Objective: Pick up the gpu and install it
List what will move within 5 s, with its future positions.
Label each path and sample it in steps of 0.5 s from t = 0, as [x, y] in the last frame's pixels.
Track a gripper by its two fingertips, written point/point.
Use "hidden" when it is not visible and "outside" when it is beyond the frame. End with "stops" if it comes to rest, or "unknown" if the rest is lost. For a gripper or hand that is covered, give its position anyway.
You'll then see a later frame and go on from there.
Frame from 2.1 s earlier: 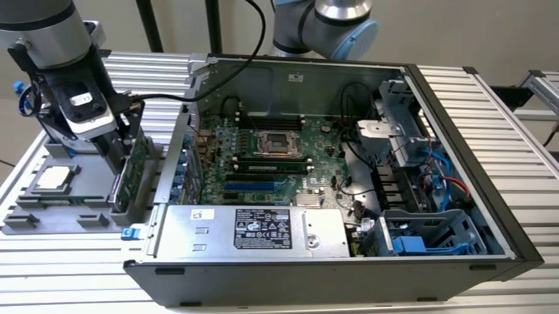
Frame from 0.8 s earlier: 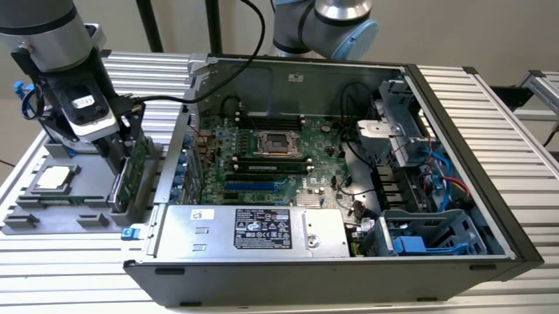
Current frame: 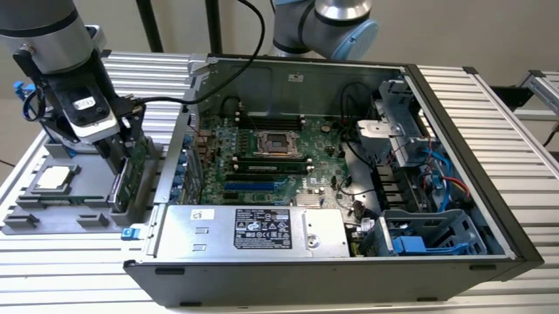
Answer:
gripper: [145, 149]/[89, 151] [145, 149]/[89, 152] [145, 149]/[89, 152] [146, 150]/[90, 153] [146, 152]/[91, 154] [146, 154]/[92, 155] [147, 155]/[92, 155] [147, 156]/[93, 156] stops

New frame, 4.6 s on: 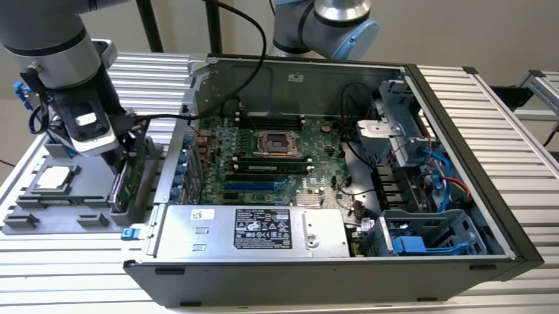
gripper: [149, 159]/[96, 158] [149, 160]/[97, 159] [150, 162]/[98, 160] [151, 163]/[99, 162] [151, 165]/[100, 163] [151, 165]/[100, 164] [151, 166]/[100, 164] [151, 166]/[100, 164] [149, 166]/[103, 165] [129, 170]/[129, 170] [129, 170]/[129, 170]

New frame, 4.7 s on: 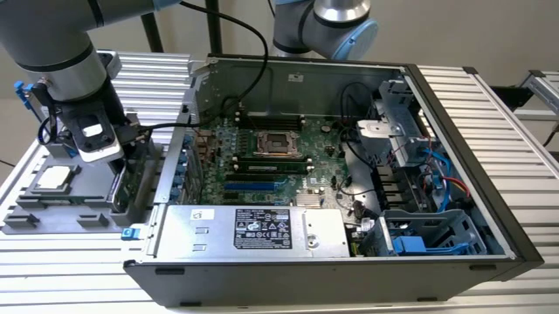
green graphics card: [130, 175] [130, 175] [129, 175] [129, 174] [129, 174] [128, 173] [127, 171] [126, 169] [125, 168] stops
gripper: [129, 170]/[129, 170] [129, 170]/[129, 170] [129, 169]/[129, 169] [129, 169]/[129, 169] [128, 168]/[128, 168] [127, 166]/[127, 166] [125, 163]/[125, 163] [125, 161]/[125, 161] [124, 159]/[124, 159] [123, 157]/[123, 157] [121, 155]/[121, 155]

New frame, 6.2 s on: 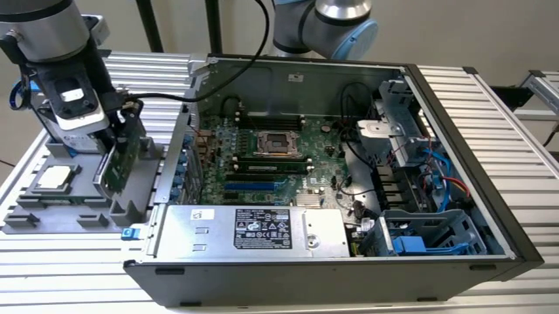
green graphics card: [121, 159] [120, 157] [119, 155] [117, 153] [117, 152] [116, 150] [116, 149] [115, 147] [114, 146] stops
gripper: [119, 150]/[119, 150] [118, 148]/[118, 148] [117, 147]/[117, 147] [116, 145]/[116, 145] [115, 143]/[115, 143] [114, 142]/[114, 142] [114, 140]/[114, 140] [113, 139]/[113, 139] [112, 137]/[112, 137] stops

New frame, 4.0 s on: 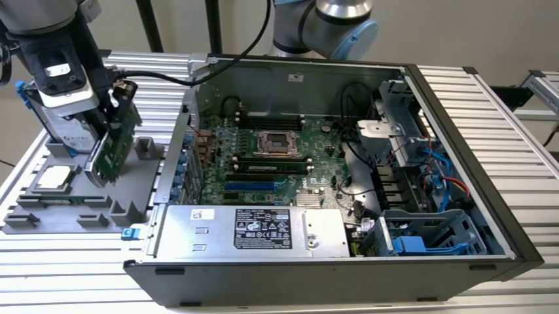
green graphics card: [114, 146] [113, 144] [112, 143] [111, 141] [111, 140] [110, 138] [109, 137] [109, 135] stops
gripper: [112, 137]/[112, 137] [111, 136]/[111, 136] [111, 134]/[111, 134] [110, 133]/[110, 133] [109, 131]/[109, 131] [108, 129]/[108, 129] [107, 128]/[107, 128] [107, 127]/[107, 127] stops

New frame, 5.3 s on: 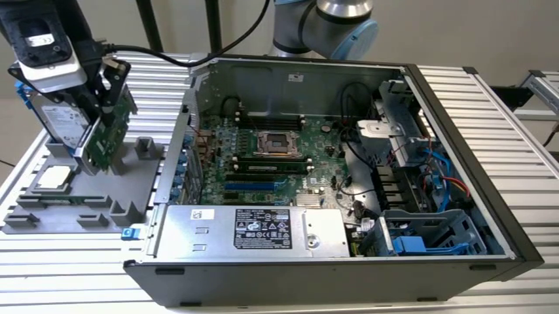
green graphics card: [107, 132] [106, 131] [106, 131] [105, 130] [105, 128] [104, 126] [103, 124] [102, 122] [101, 120] stops
gripper: [105, 123]/[105, 123] [104, 122]/[104, 122] [104, 122]/[104, 122] [104, 121]/[104, 121] [103, 119]/[103, 119] [102, 117]/[102, 117] [101, 115]/[101, 115] [100, 113]/[100, 113] [99, 111]/[99, 111] stops

